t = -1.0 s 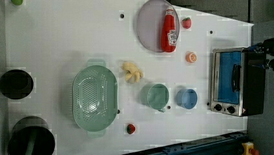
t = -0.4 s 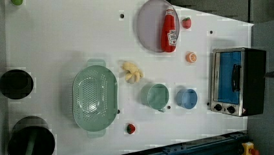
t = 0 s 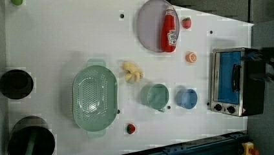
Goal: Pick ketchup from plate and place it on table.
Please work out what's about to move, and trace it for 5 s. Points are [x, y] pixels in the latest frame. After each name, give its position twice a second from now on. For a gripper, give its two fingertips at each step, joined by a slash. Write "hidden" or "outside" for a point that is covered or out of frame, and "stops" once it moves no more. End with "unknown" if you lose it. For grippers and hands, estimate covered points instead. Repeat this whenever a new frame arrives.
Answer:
red ketchup bottle: [169, 31] [169, 31] [169, 31] [169, 31] [169, 30] [169, 28] [178, 28] [187, 27] [215, 28] [239, 41] [224, 64]
black robot gripper: [241, 58]/[250, 77] [194, 55]/[208, 66] [181, 47]/[195, 55] [173, 39]/[187, 44] [166, 36]/[179, 39] [159, 35]/[172, 37] [168, 35]/[180, 37] [177, 35]/[189, 37] [202, 35]/[214, 37] [225, 47]/[236, 50] [212, 69]/[222, 72]

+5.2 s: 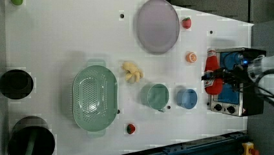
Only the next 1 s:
red ketchup bottle: [213, 73] [197, 76] [184, 75]
black robot gripper: [202, 78]/[212, 80] [187, 81]/[198, 83] [183, 79]/[195, 83]

